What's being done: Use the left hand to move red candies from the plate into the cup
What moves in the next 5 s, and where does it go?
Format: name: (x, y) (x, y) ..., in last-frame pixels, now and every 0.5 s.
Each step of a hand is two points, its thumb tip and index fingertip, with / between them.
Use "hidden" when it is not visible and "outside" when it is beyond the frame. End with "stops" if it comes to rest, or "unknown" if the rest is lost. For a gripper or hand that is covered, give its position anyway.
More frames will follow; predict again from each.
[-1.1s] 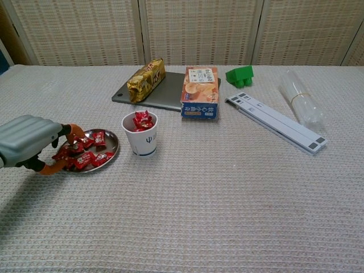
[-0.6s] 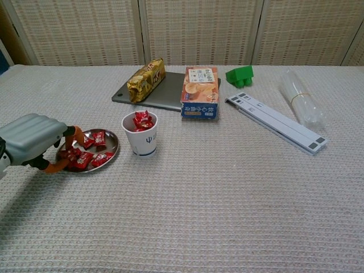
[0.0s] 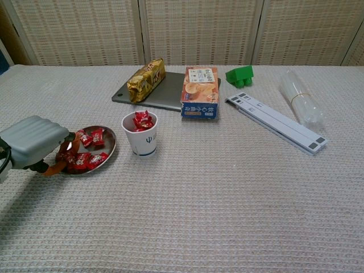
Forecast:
red wrapped candy: (65, 156) (63, 158) (63, 136) (114, 114) (135, 122) (132, 125) stops
red wrapped candy: (70, 163) (72, 161) (71, 165) (71, 165) (71, 165) (71, 165) (70, 165) (70, 164) (72, 161) (76, 145) (123, 110)
left robot hand: (65, 163)/(75, 152) (69, 162)/(71, 152) (71, 139)/(71, 133) (118, 118)/(122, 111) (130, 125)/(141, 110) (91, 137)/(106, 117) (76, 156)/(89, 141) (70, 163)/(79, 154) (71, 161)/(76, 155) (79, 144)/(82, 140) (124, 107)/(126, 104)

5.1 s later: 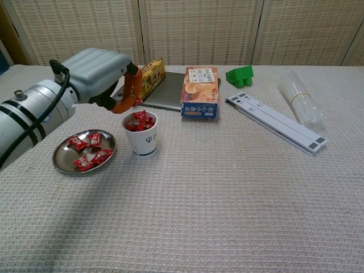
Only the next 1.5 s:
red wrapped candy: (135, 102) (138, 117) stops
left robot hand: (135, 99)/(137, 96) (139, 114)/(145, 104) (107, 126)/(125, 94) (59, 139)/(85, 90)

